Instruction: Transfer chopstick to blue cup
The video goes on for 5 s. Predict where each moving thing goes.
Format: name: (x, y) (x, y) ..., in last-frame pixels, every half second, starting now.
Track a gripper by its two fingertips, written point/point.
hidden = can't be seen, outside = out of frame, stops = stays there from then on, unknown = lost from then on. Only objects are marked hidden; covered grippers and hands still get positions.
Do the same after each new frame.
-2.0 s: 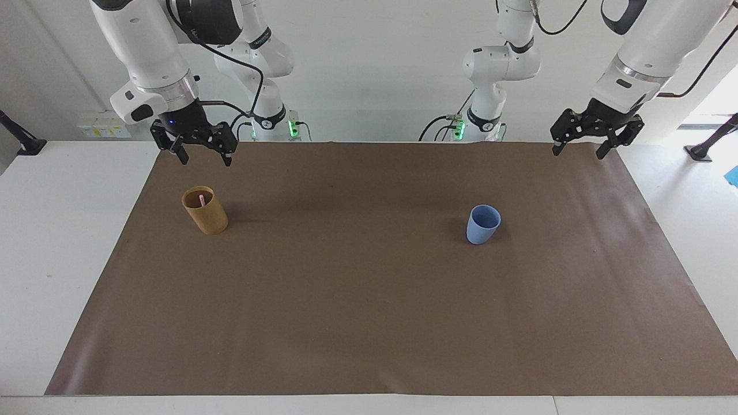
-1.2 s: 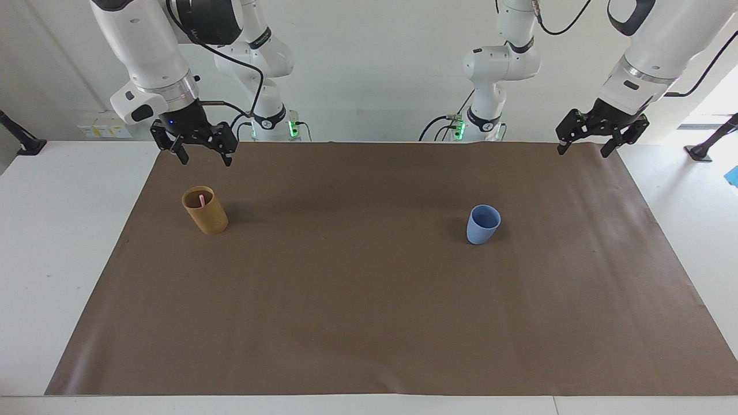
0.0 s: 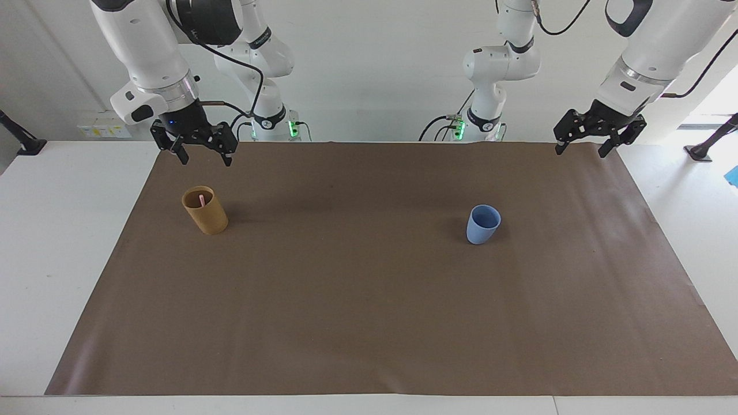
blue cup: (483, 225) (483, 225) (483, 225) (483, 225) (483, 225) (483, 225) (487, 229) (424, 212) (384, 209) (369, 208) (368, 214)
robot's left gripper: (561, 152)/(602, 154) (548, 162)/(586, 164) (518, 201)/(551, 201) (499, 218)/(530, 216) (488, 221)/(517, 219) (491, 225)/(501, 224) (495, 228)/(496, 228) (433, 211)/(434, 211) (391, 211)/(392, 211) (378, 209)/(380, 209) (380, 216)/(382, 216)
robot's right gripper: (187, 161)/(227, 163) (186, 161)/(227, 163) (186, 161)/(226, 163) (186, 161)/(226, 163) (186, 161)/(226, 163) (186, 161)/(226, 163) (186, 161)/(226, 163) (186, 161)/(226, 164) (188, 192)/(226, 194) (177, 199)/(214, 198) (189, 200)/(208, 198)

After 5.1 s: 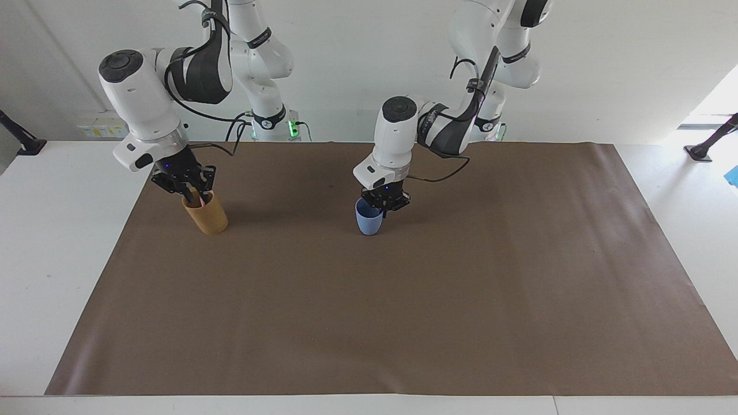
wooden holder cup: (205, 210) (214, 205) (220, 203) stops
pink chopstick: (205, 209) (211, 205) (209, 198) (206, 186) (228, 175) (282, 179) (328, 193) (348, 198) (355, 205) (359, 210) (360, 211)
robot's left gripper: (381, 217)/(383, 217) (381, 219)/(393, 221) (391, 215)/(425, 216) (463, 201)/(499, 199) (538, 189)/(577, 188) (556, 172)/(597, 173) (559, 170)/(600, 171) (564, 147)/(606, 148) stops
robot's right gripper: (192, 200)/(206, 199) (196, 198)/(200, 197) (179, 183)/(183, 183) (167, 172)/(171, 172) (193, 161)/(196, 162) (250, 164)/(252, 166) (298, 178)/(300, 180) (322, 183)/(325, 185) (329, 193)/(332, 194) (330, 190)/(342, 197) (301, 183)/(329, 196)

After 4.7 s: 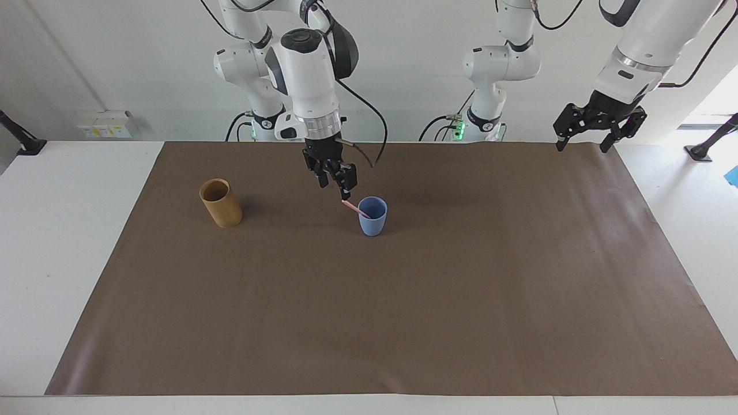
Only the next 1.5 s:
robot's right gripper: (326, 187)/(345, 198) (267, 178)/(299, 189) (204, 165)/(243, 168) (202, 168)/(242, 168)

